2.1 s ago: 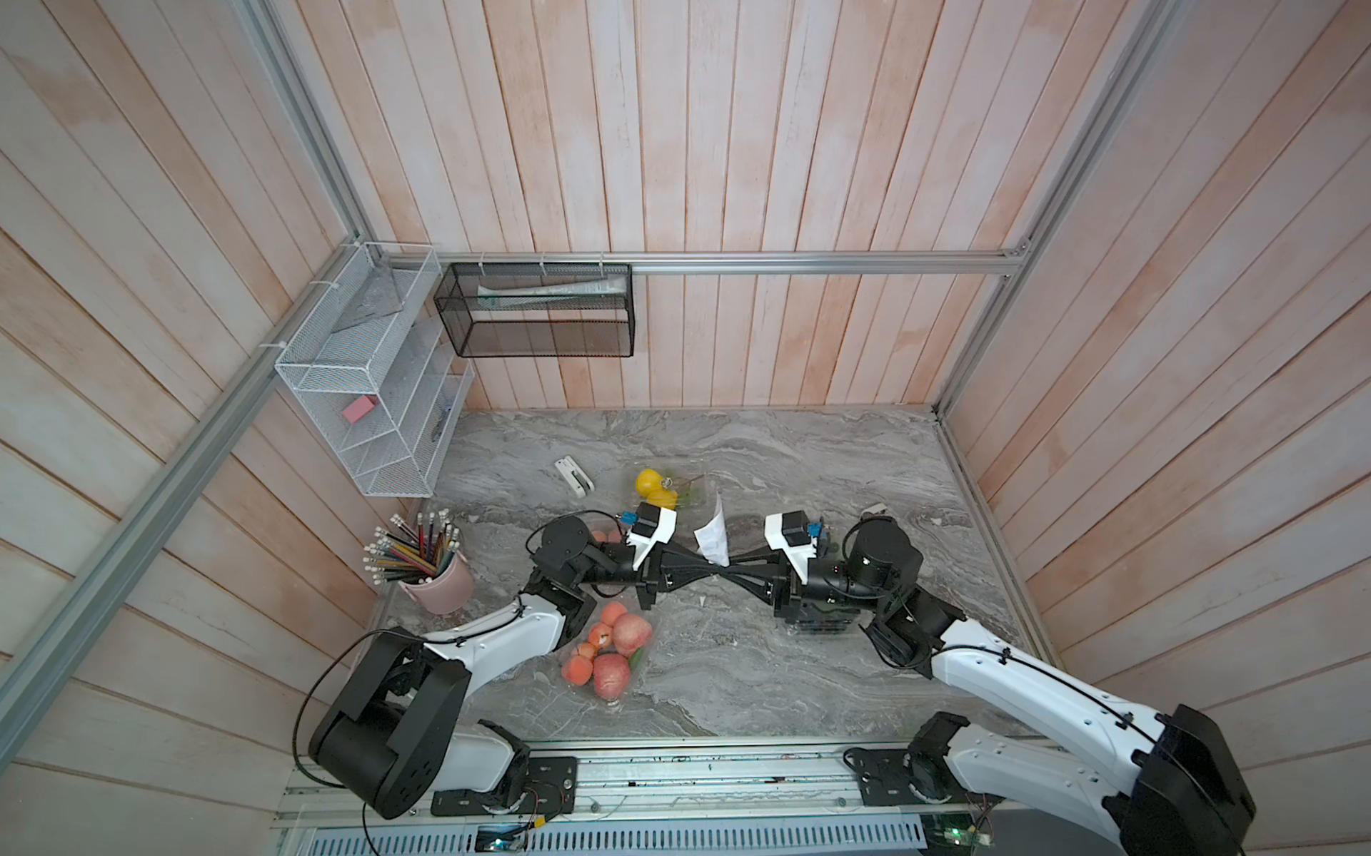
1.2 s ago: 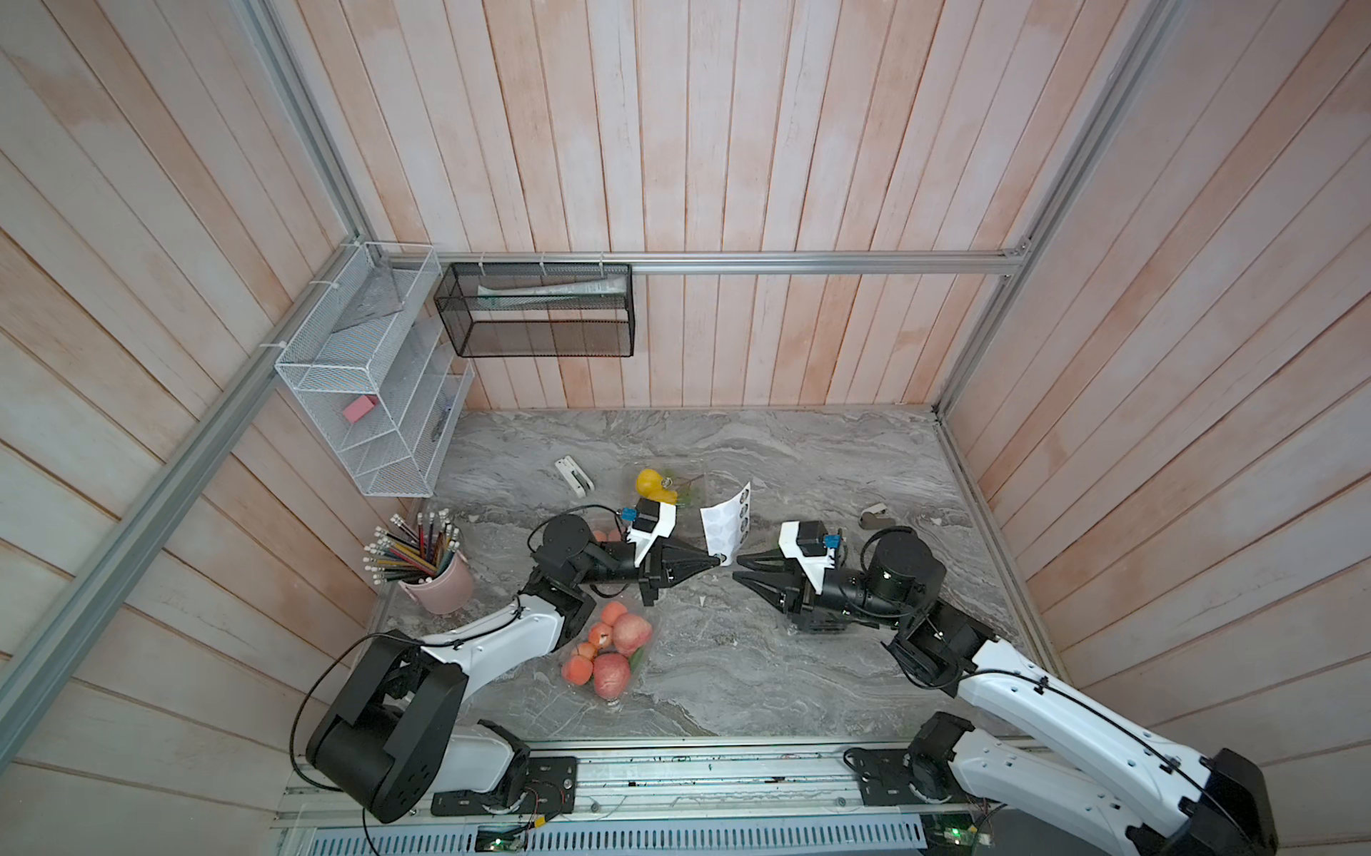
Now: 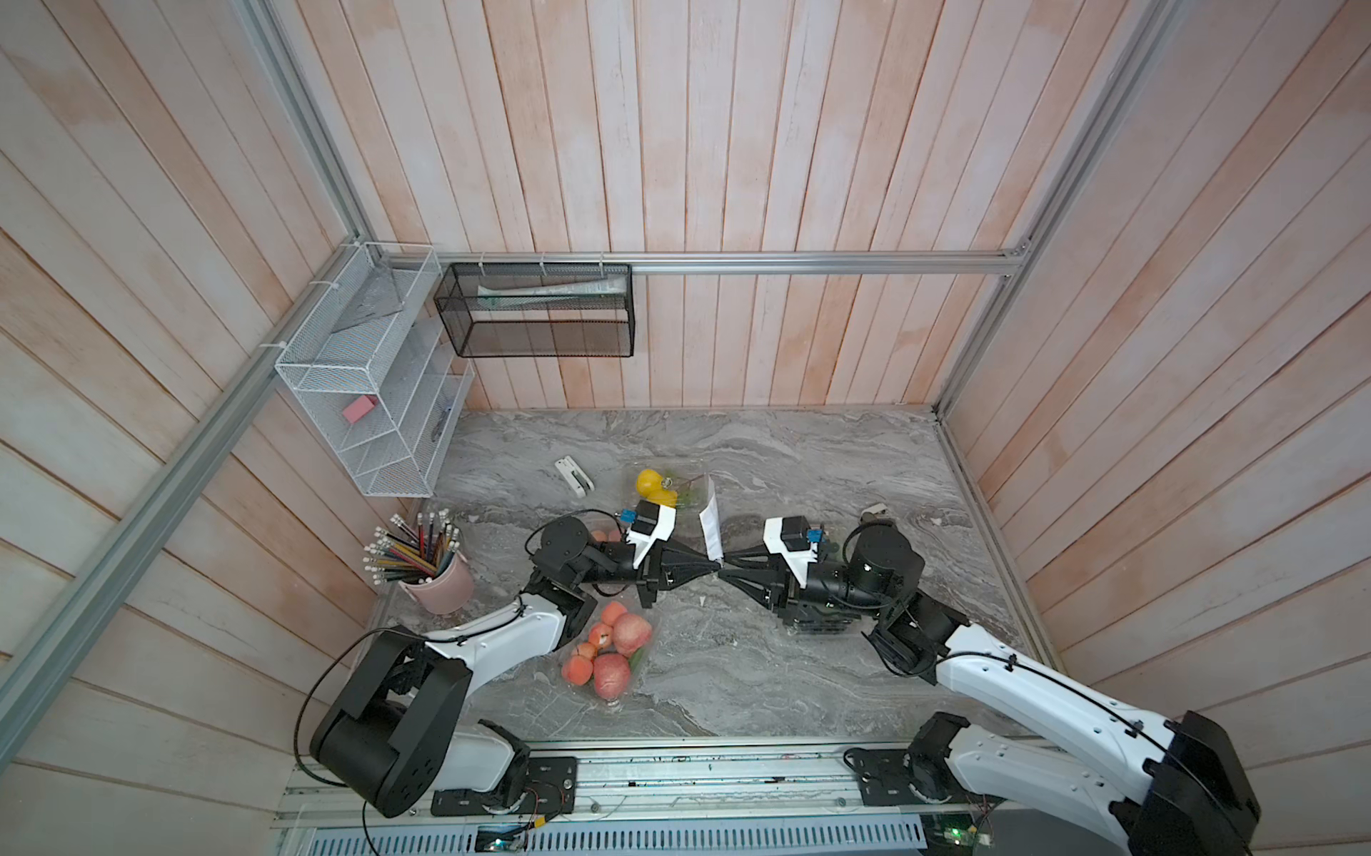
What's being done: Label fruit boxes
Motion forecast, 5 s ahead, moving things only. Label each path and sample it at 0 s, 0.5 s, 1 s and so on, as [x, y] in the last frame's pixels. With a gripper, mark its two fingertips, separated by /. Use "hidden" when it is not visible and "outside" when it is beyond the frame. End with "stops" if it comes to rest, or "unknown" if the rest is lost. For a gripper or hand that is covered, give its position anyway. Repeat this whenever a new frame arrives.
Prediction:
robot's left gripper: [719, 564]/[719, 564] [719, 560]/[719, 560] [718, 556]/[718, 556] [719, 557]/[719, 557] [719, 558]/[719, 558] [719, 557]/[719, 557] [719, 557]/[719, 557] [719, 557]/[719, 557] [718, 550]/[719, 562] [719, 543]/[720, 548] [719, 536]/[719, 536]

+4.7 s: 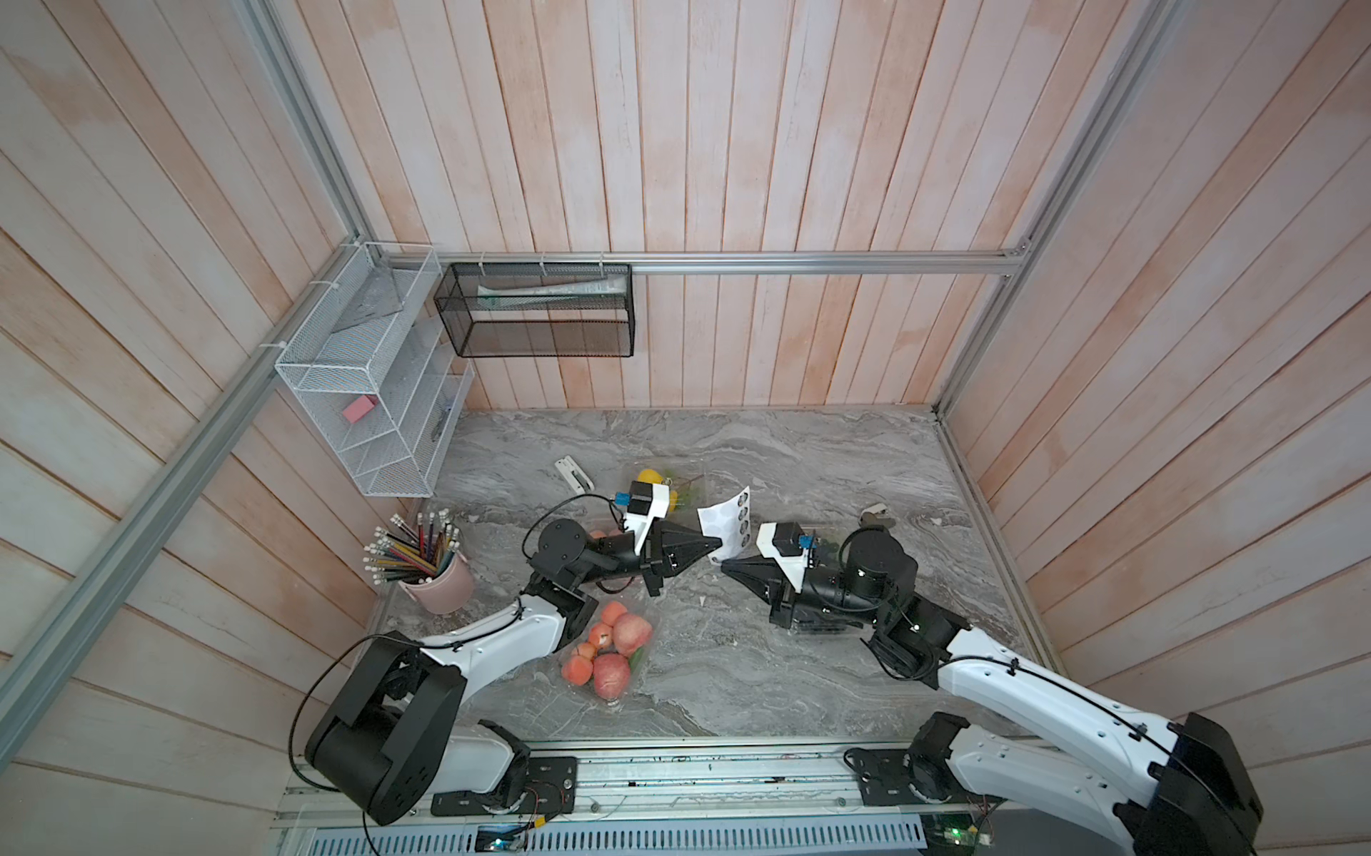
white sticker sheet: [726, 524] [722, 518] [720, 539] [722, 539] [723, 539] [721, 542] [720, 560] [721, 594] [715, 599] stops
robot's left gripper: [720, 540]/[720, 540] [718, 531]/[718, 531] [718, 547]/[718, 547] [721, 550]/[721, 550] [722, 548]/[722, 548] [721, 549]/[721, 549] [721, 559]/[721, 559] [722, 608]/[722, 608] [719, 602]/[719, 602] [696, 586]/[710, 591] [655, 566]/[669, 567]
robot's right gripper: [722, 567]/[722, 567] [719, 581]/[719, 581] [734, 583]/[737, 575] [721, 585]/[725, 574] [719, 574]/[719, 574] [718, 584]/[718, 584] [723, 596]/[723, 596] [749, 564]/[749, 564] [754, 566]/[754, 566] [753, 571]/[753, 571] [697, 598]/[697, 598]

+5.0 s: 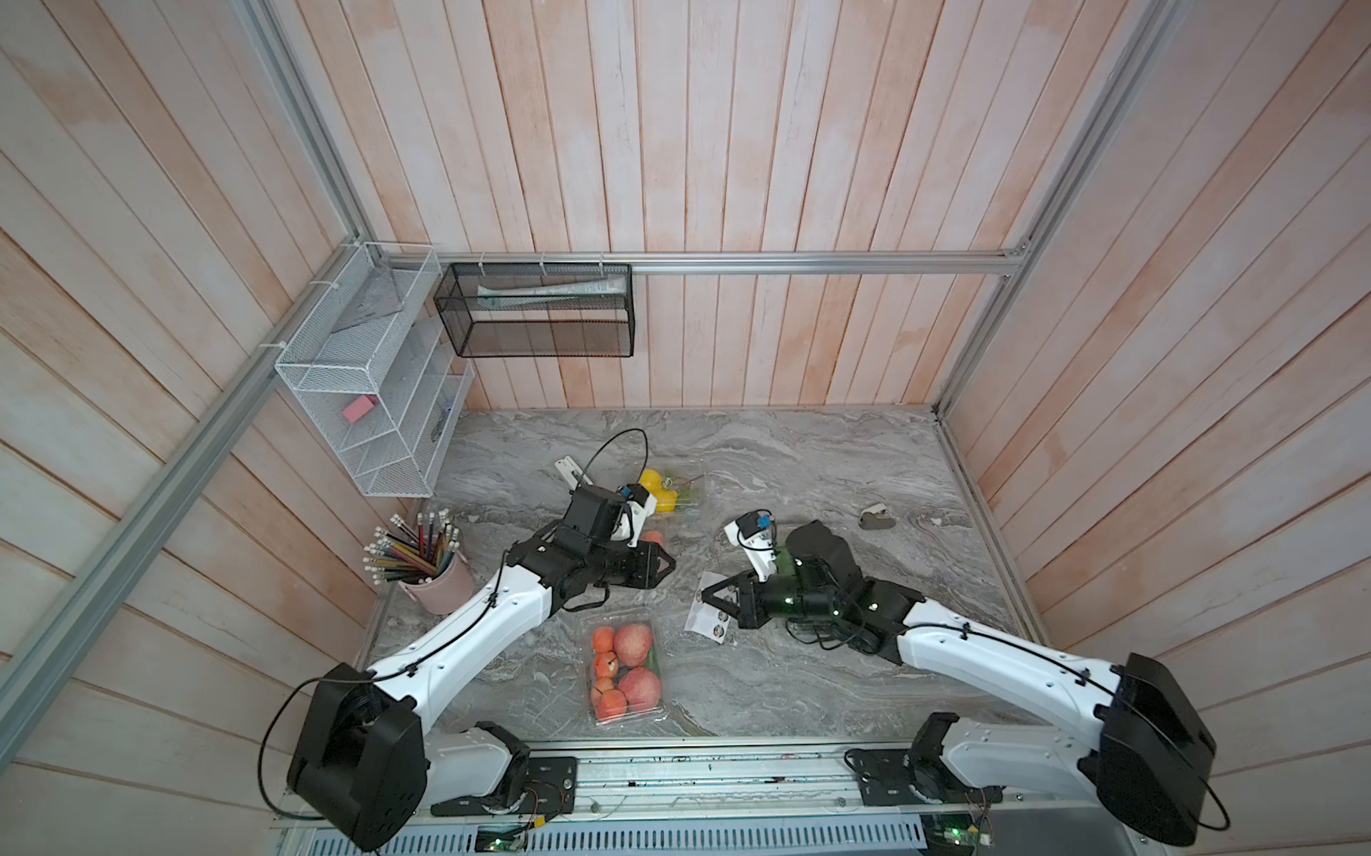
robot's left gripper: [660, 565]/[674, 566] [617, 619]/[628, 616] [606, 639]/[609, 638] [611, 662]/[611, 662] [621, 661]/[621, 661] [621, 664]/[621, 664] [620, 656]/[620, 656] [603, 657]/[606, 655] [590, 663]/[617, 647] [581, 664]/[612, 647] [579, 688]/[614, 669]
robot's right gripper: [704, 594]/[704, 594] [618, 634]/[618, 634] [620, 656]/[620, 656] [624, 659]/[624, 659] [624, 659]/[624, 659] [628, 652]/[634, 651] [626, 652]/[626, 652] [625, 661]/[625, 661] [644, 647]/[644, 647] [675, 599]/[687, 598] [685, 605]/[708, 603]

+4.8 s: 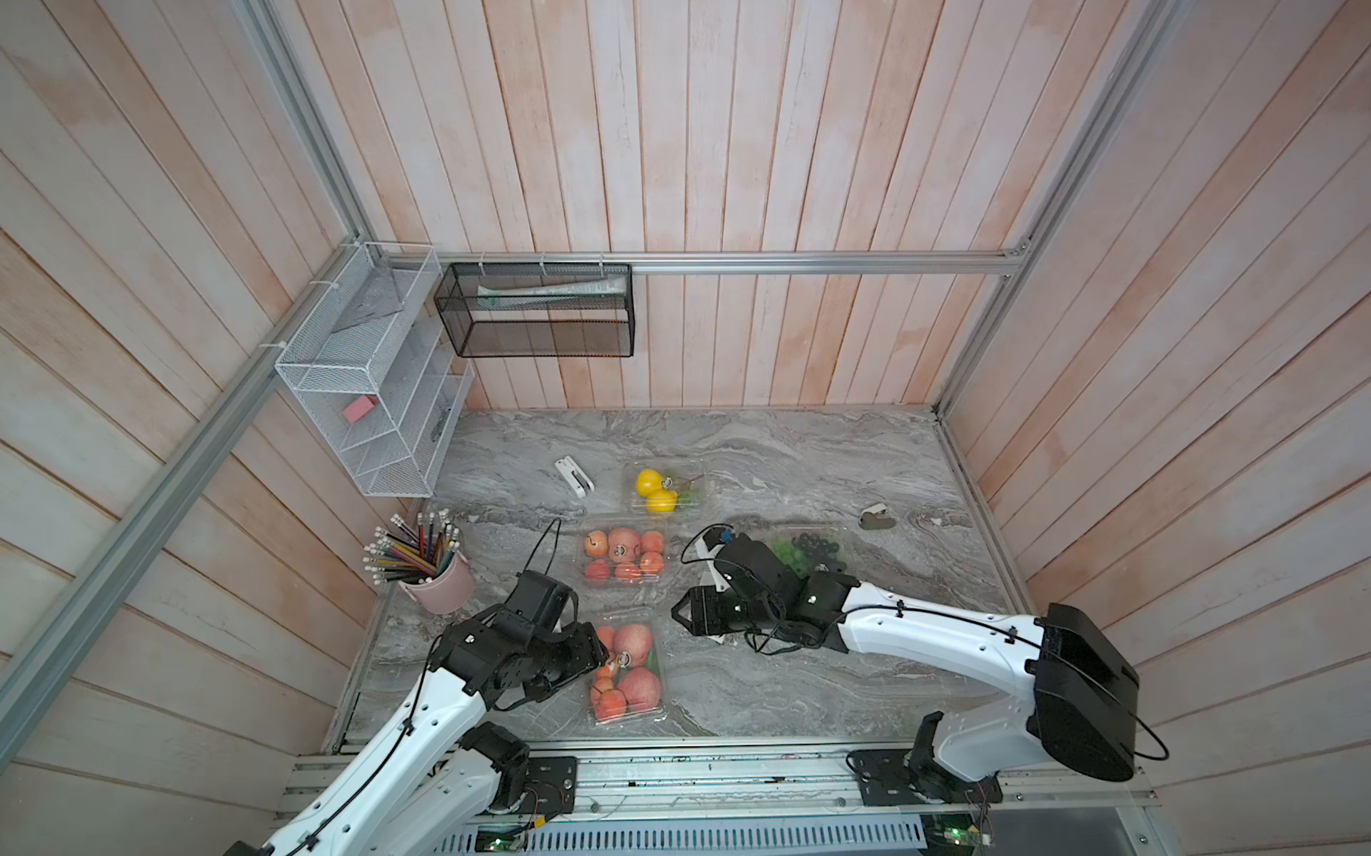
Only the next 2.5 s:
clear box of large and small peaches: [625, 670] [656, 650] [668, 642] stops
robot's left gripper: [572, 676]/[606, 656] [613, 669]/[647, 655] [571, 548]/[625, 535] [477, 537]/[533, 521] [493, 541]/[546, 531] [484, 521]/[537, 510]
robot's right gripper: [674, 612]/[696, 609] [723, 575]/[746, 576] [862, 527]/[912, 541] [901, 542]/[956, 556] [889, 539]/[942, 547] [875, 516]/[926, 519]

